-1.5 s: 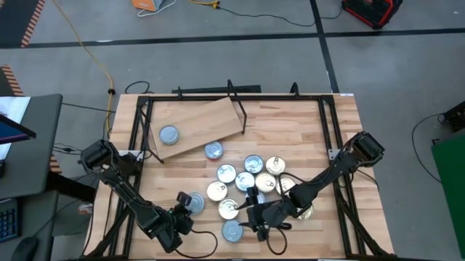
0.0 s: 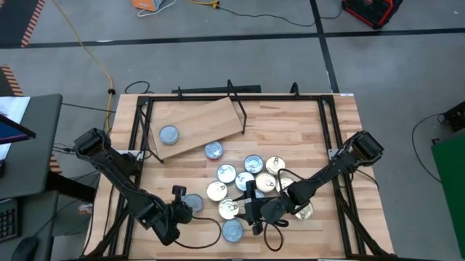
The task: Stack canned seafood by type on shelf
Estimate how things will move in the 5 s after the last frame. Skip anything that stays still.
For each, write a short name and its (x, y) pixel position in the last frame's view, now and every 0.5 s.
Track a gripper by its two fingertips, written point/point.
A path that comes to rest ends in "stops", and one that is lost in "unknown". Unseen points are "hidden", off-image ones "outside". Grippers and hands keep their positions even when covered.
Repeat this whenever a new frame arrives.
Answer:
robot's left gripper: (191, 209)/(191, 209) (193, 208)/(193, 208) (184, 196)/(186, 202) (186, 200)/(187, 205) (191, 208)/(190, 214) (192, 208)/(192, 209) (188, 215)/(188, 215) (188, 214)/(188, 214) (193, 221)/(191, 227) (200, 205)/(190, 218) (195, 203)/(188, 209)
robot's right gripper: (234, 215)/(232, 200) (233, 214)/(231, 200) (234, 217)/(232, 202) (236, 221)/(233, 206) (234, 217)/(232, 203) (234, 217)/(232, 202) (235, 217)/(233, 202) (235, 217)/(233, 202) (236, 216)/(235, 202) (246, 217)/(245, 202) (247, 214)/(245, 200)

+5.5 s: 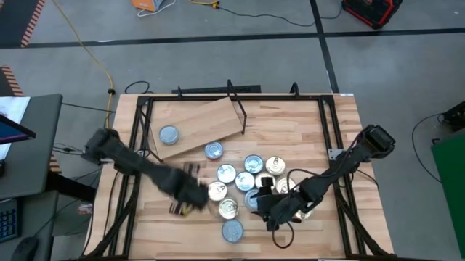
blue-lidded seafood can: hidden hidden (179, 138) (176, 132) (172, 133) (168, 131) (166, 132) (166, 137) stops
robot's left gripper: (190, 183)/(188, 190) (183, 151)/(183, 157) (176, 134)/(178, 139) (175, 128)/(176, 132) (171, 131)/(172, 134) (167, 127)/(168, 130) (165, 130)/(166, 133) (166, 136)/(166, 139) (163, 132)/(166, 139) (169, 124)/(172, 131) (195, 121)/(195, 131)
robot's right gripper: (251, 211)/(249, 196) (248, 206)/(247, 193) (248, 208)/(247, 194) (249, 205)/(247, 191) (252, 197)/(250, 182) (249, 190)/(247, 176) (248, 191)/(247, 177) (248, 191)/(246, 176) (248, 191)/(246, 176) (247, 191)/(246, 176) (255, 183)/(254, 169)

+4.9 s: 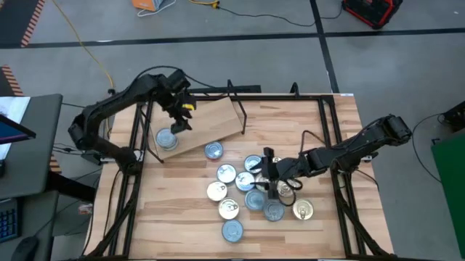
blue-lidded seafood can: (254, 199) (254, 199) (254, 199) (254, 199) (254, 199) (254, 199) (254, 199) (254, 200) (254, 204) (253, 208) (251, 209)
robot's left gripper: (192, 120)/(191, 130) (201, 144)/(200, 154) (208, 174)/(208, 184) (219, 195)/(220, 205) (216, 198)/(217, 209) (214, 203)/(215, 213) (211, 208)/(211, 219) stops
robot's right gripper: (252, 183)/(251, 169) (254, 183)/(253, 169) (261, 181)/(261, 168) (271, 162)/(273, 151) (254, 187)/(253, 178) (258, 214)/(255, 202) (254, 214)/(251, 204) (255, 212)/(254, 209) (257, 219)/(256, 216) (259, 221)/(258, 219) (257, 216)/(257, 216)

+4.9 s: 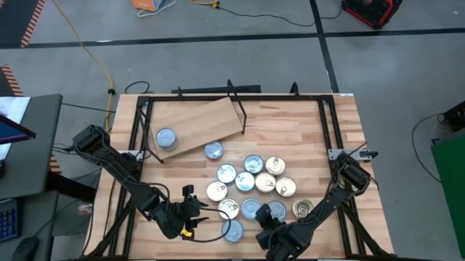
robot's left gripper: (208, 207)/(209, 217) (208, 209)/(208, 220) (207, 212)/(207, 222) (207, 213)/(206, 223) (207, 214)/(206, 224) (206, 214)/(206, 225) (206, 215)/(205, 225) (205, 216)/(204, 226) (204, 218)/(203, 228) (207, 216)/(207, 226) (218, 215)/(217, 226)
robot's right gripper: (257, 217)/(257, 217) (255, 213)/(255, 213) (259, 218)/(257, 211) (258, 214)/(257, 207) (258, 213)/(257, 206) (259, 211)/(260, 205) (256, 209)/(258, 203) (258, 211)/(259, 204) stops

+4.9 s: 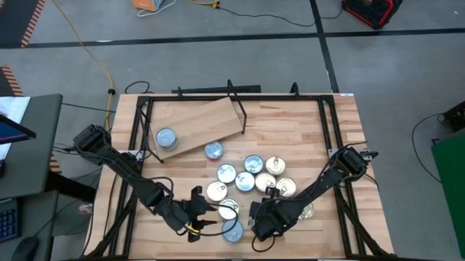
blue-lidded seafood can: (256, 214) (254, 215) (253, 214) (253, 214) hidden hidden hidden hidden (244, 201) (234, 195) (228, 192)
robot's left gripper: (217, 212)/(217, 222) (222, 220)/(221, 231) (223, 216)/(222, 227) (221, 218)/(220, 229) (215, 231)/(212, 242) (207, 229)/(204, 241) (209, 218)/(208, 230) (216, 210)/(217, 221) (223, 193)/(226, 211) (226, 188)/(229, 206) (227, 188)/(229, 198)
robot's right gripper: (260, 212)/(262, 205) (260, 209)/(262, 202) (266, 212)/(265, 202) (262, 222)/(252, 206) (256, 229)/(245, 217) (259, 222)/(248, 213) (260, 218)/(253, 213) (257, 211)/(253, 205) (244, 201)/(242, 193) (234, 193)/(234, 185) (233, 193)/(233, 182)

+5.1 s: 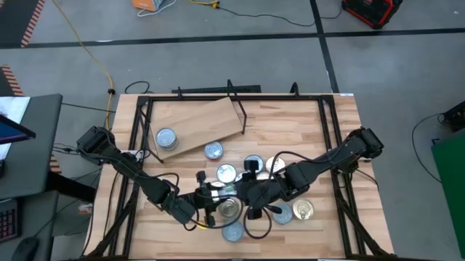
blue-lidded seafood can: (227, 192) (211, 167) (194, 142) (183, 130) (176, 126) (172, 130) (169, 136) (166, 137) stops
robot's left gripper: (228, 190)/(229, 197) (211, 179)/(212, 186) (189, 140)/(191, 144) (180, 137)/(183, 139) (171, 129)/(174, 132) (169, 132)/(170, 136) (165, 139)/(165, 142) (159, 140)/(160, 144) (159, 136)/(160, 139) stops
robot's right gripper: (234, 193)/(234, 182) (241, 196)/(241, 176) (238, 201)/(239, 184) (242, 210)/(240, 194) (241, 208)/(239, 191) (245, 205)/(243, 189) (245, 191)/(244, 176) (241, 191)/(241, 175) stops

